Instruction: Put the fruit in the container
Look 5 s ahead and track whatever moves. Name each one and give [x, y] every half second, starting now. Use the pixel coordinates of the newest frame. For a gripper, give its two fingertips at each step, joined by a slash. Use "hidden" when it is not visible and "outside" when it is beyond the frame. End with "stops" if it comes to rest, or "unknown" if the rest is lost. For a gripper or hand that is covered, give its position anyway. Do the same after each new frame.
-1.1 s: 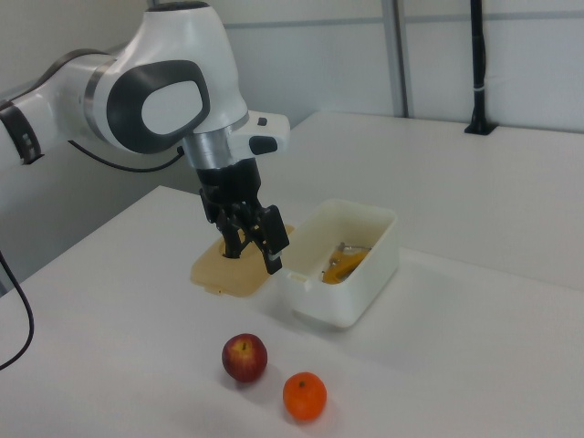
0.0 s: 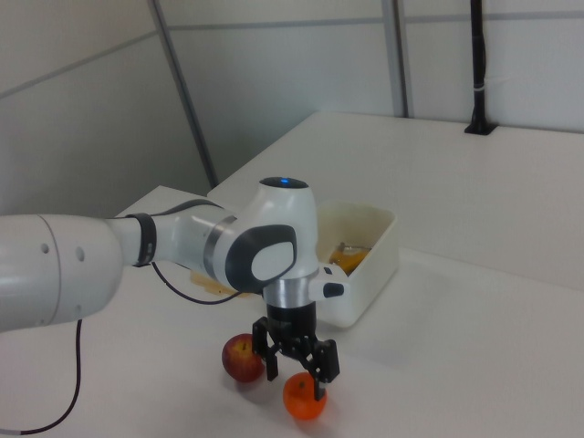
orange: [305, 396] [309, 396] [313, 395] [318, 395] [325, 332] [332, 281] [338, 277] [336, 279] [332, 284] stops
red apple: [245, 358] [245, 358] [245, 358] [245, 358] [245, 358] [245, 358] [245, 358] [245, 358] [245, 358] [245, 359] [253, 333]
gripper: [318, 396]/[275, 379] [332, 411]/[291, 393] [330, 407]/[298, 393] [339, 404]/[298, 386] [343, 367]/[310, 354] [345, 273]/[313, 265] [347, 237]/[321, 228] [317, 265]/[289, 250] [274, 311]/[239, 302] [264, 351]/[227, 344] [263, 363]/[228, 357]

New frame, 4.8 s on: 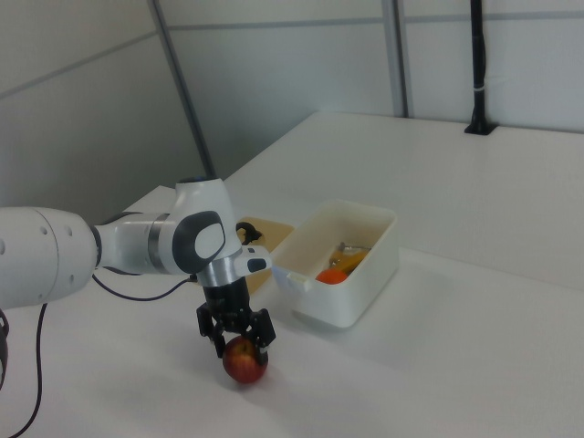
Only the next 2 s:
red apple: [245, 360] [260, 307] [274, 255] [287, 257] [299, 274]
gripper: [263, 362]/[226, 356] [270, 336]/[236, 331] [286, 257]/[252, 255] [315, 241]/[287, 231] [310, 248]/[284, 233]

